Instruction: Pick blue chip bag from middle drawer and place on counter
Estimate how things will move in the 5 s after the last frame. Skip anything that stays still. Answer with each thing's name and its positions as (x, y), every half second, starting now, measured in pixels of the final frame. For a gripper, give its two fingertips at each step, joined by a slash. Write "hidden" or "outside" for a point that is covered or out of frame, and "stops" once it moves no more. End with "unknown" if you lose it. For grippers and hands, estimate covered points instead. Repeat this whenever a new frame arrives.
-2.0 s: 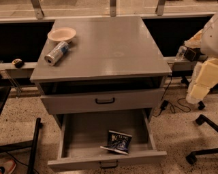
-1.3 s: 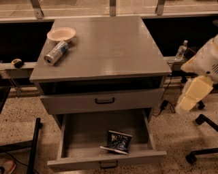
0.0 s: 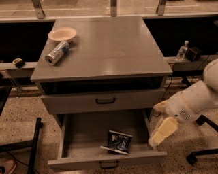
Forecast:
blue chip bag: (118, 142) (118, 142) (118, 142) (118, 142) (118, 142) (118, 142) (118, 142) (117, 143) (116, 142) (117, 141) (120, 137)
robot gripper with yellow fingers: (154, 107)/(152, 143) (139, 120)/(135, 156) (137, 123)/(131, 159) (138, 123)/(130, 158) (139, 126)/(130, 157) (132, 132)/(125, 156) (126, 134)/(120, 157) (121, 141)/(118, 157) (117, 146)/(116, 152) (118, 145)/(118, 149) (123, 138)/(123, 141)

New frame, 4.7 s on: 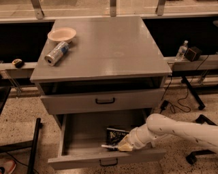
blue chip bag: (118, 140) (121, 136) (125, 131) (128, 116) (129, 112) (132, 99) (136, 75) (133, 55) (121, 45) (119, 38) (121, 37)
black wheeled office chair base: (208, 140) (208, 140) (208, 140) (208, 140) (209, 144) (211, 147) hidden hidden hidden hidden hidden
robot gripper with yellow fingers: (118, 145)/(118, 148) (126, 134)/(126, 137) (133, 123)/(133, 127) (135, 105)/(136, 109) (136, 101)/(136, 104) (139, 86)/(140, 90) (142, 58)/(143, 62) (138, 37)/(139, 41) (125, 28)/(125, 32) (123, 24)/(123, 27) (125, 23)/(126, 27)

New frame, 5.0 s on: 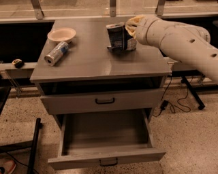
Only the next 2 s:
blue chip bag: (121, 37) (120, 39) (120, 42) (121, 44) (122, 47)
robot gripper with yellow fingers: (125, 23)/(126, 27) (125, 23)/(124, 28) (136, 17)/(129, 34) (153, 9)/(137, 43) (170, 1)/(146, 51)

